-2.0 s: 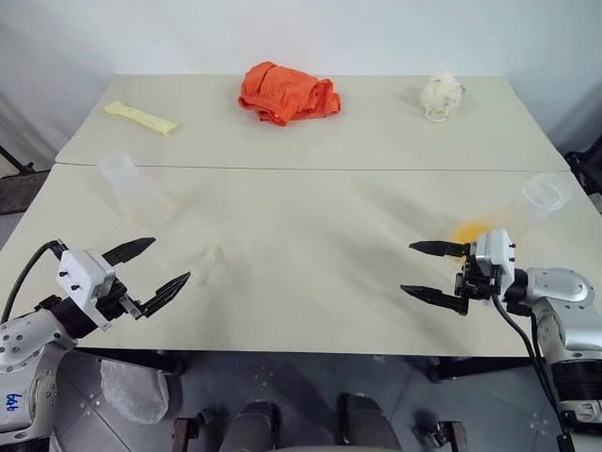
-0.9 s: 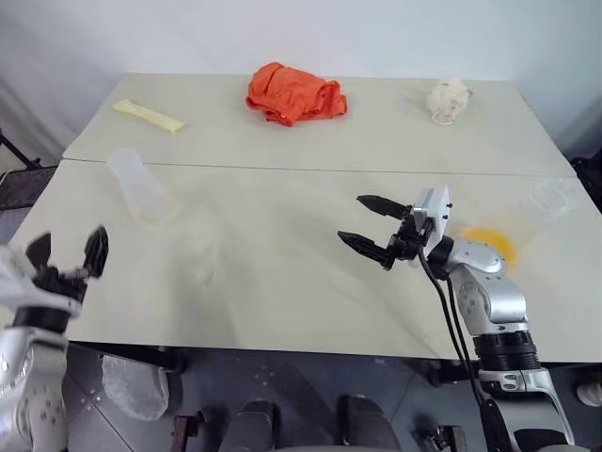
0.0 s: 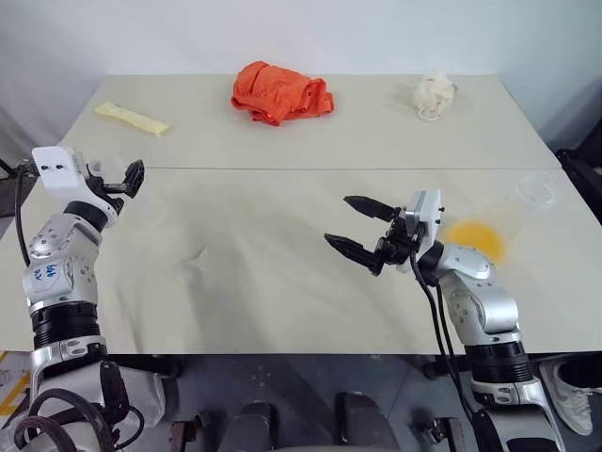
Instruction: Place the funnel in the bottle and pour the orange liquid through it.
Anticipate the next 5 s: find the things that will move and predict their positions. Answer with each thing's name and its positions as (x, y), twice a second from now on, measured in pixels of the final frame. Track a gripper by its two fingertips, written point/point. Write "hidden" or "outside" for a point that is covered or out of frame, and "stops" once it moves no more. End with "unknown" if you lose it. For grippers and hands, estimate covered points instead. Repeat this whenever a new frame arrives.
small translucent conical flask: (131, 192) (150, 158) (307, 218) (313, 224) stops
clear plastic funnel: (208, 265) (208, 265) (208, 265) (208, 265) (208, 265) (208, 265) (208, 265) (206, 264) (202, 262) (203, 198) (278, 174)
left gripper: (98, 167)/(141, 159) (117, 127)/(155, 126) (309, 188)/(327, 208) (317, 190)/(337, 225) (254, 173)/(279, 209) (142, 251)/(179, 275) (173, 274)/(210, 294) (202, 262)/(229, 275) (206, 251)/(212, 254) (216, 196)/(220, 201) (287, 179)/(289, 185)
right gripper: (343, 198)/(325, 235) (354, 202)/(332, 236) (417, 227)/(390, 261) (413, 234)/(384, 266) (391, 218)/(367, 254) (345, 221)/(333, 266) (334, 225)/(326, 273) (339, 232)/(330, 281) (344, 241)/(336, 291) (397, 202)/(368, 235) (401, 203)/(369, 233)

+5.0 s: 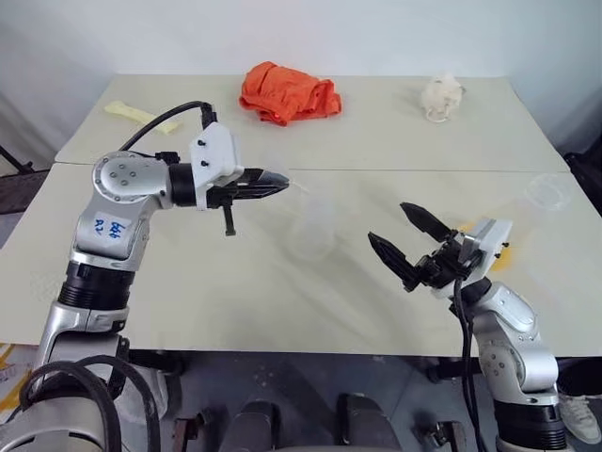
clear plastic funnel: (278, 174) (295, 181) (325, 189) (346, 231) (346, 232) (354, 231) (356, 202) (355, 166) (338, 166) (329, 188) (325, 182)
left gripper: (287, 179)/(289, 185) (304, 179)/(307, 193) (326, 161)/(330, 215) (279, 167)/(294, 214) (246, 213)/(264, 255) (247, 222)/(269, 264) (251, 215)/(272, 256) (257, 207)/(278, 247) (260, 202)/(281, 242) stops
right gripper: (401, 203)/(369, 233) (397, 209)/(365, 237) (398, 210)/(365, 237) (408, 207)/(375, 235) (395, 206)/(373, 237) (368, 214)/(352, 242) (360, 196)/(351, 216) (354, 166)/(350, 178) (337, 170)/(335, 177) (336, 188)/(335, 194) (325, 168)/(323, 215)

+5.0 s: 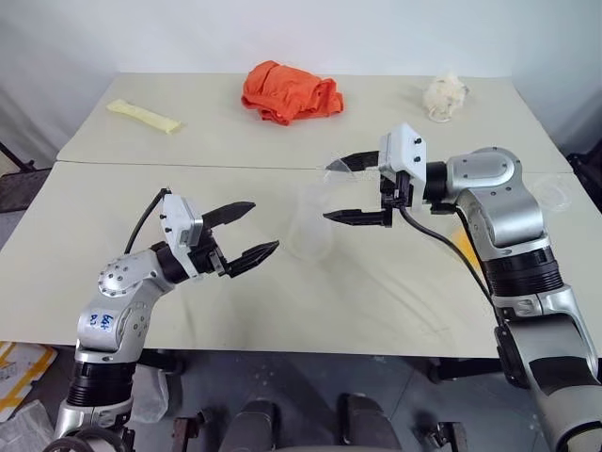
clear plastic funnel: (325, 182) (325, 185) (325, 188) (322, 189) (314, 188) (314, 188) (312, 188) (316, 187) (312, 188) (308, 188) (307, 188)
large clear plastic bottle: (510, 222) (510, 222) (510, 222) (510, 222) (510, 222) (508, 222) (480, 209) (398, 158) (384, 143) (371, 127) (370, 109)
left gripper: (256, 203)/(279, 242) (262, 205)/(283, 244) (267, 206)/(287, 246) (276, 207)/(293, 246) (278, 208)/(296, 248) (274, 210)/(294, 250) (271, 208)/(292, 247) (268, 201)/(291, 239) (267, 198)/(292, 236) (266, 195)/(292, 232) (265, 194)/(291, 231)
right gripper: (325, 168)/(323, 215) (399, 188)/(381, 226) (472, 209)/(439, 237) (548, 237)/(502, 253) (571, 228)/(522, 236) (544, 189)/(501, 192) (504, 174)/(466, 177) (401, 133)/(369, 136) (372, 134)/(353, 122) (343, 135)/(337, 107) (328, 134)/(325, 100)

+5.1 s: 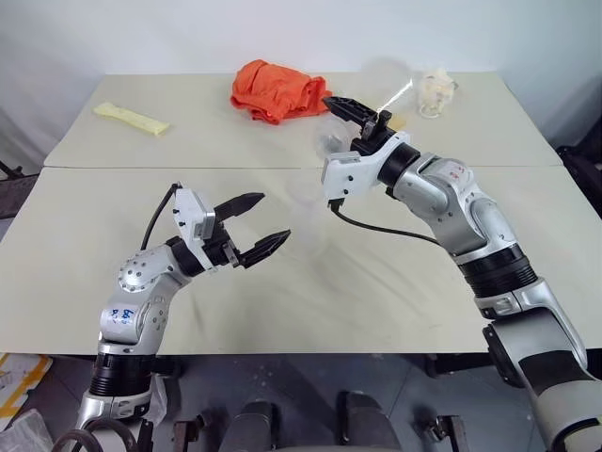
large clear plastic bottle: (371, 105) (365, 100) (362, 96) (361, 94) (360, 91) (359, 93) (357, 94) (357, 93) (357, 92) (356, 91) (390, 131)
right gripper: (326, 134)/(323, 99) (322, 136)/(316, 102) (318, 137)/(311, 105) (316, 138)/(309, 107) (314, 139)/(307, 109) (313, 141)/(305, 112) (311, 142)/(302, 115) (309, 142)/(302, 116) (309, 141)/(301, 115) (309, 141)/(300, 113) (367, 148)/(352, 128)

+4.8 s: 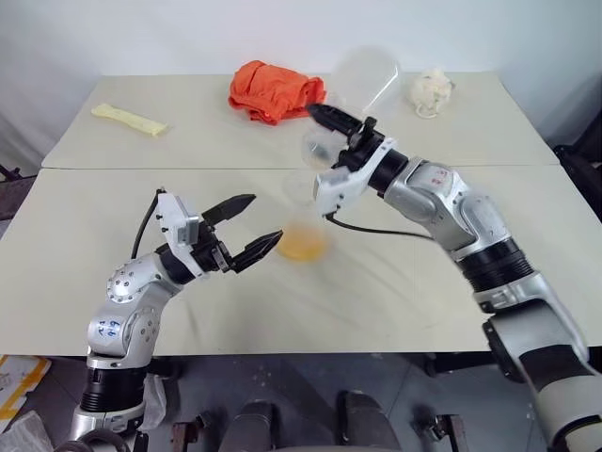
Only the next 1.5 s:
large clear plastic bottle: (355, 101) (442, 176) (485, 207) (491, 209)
right gripper: (312, 144)/(306, 106) (449, 154)/(421, 160) (513, 164)/(473, 171) (577, 91)/(533, 99)

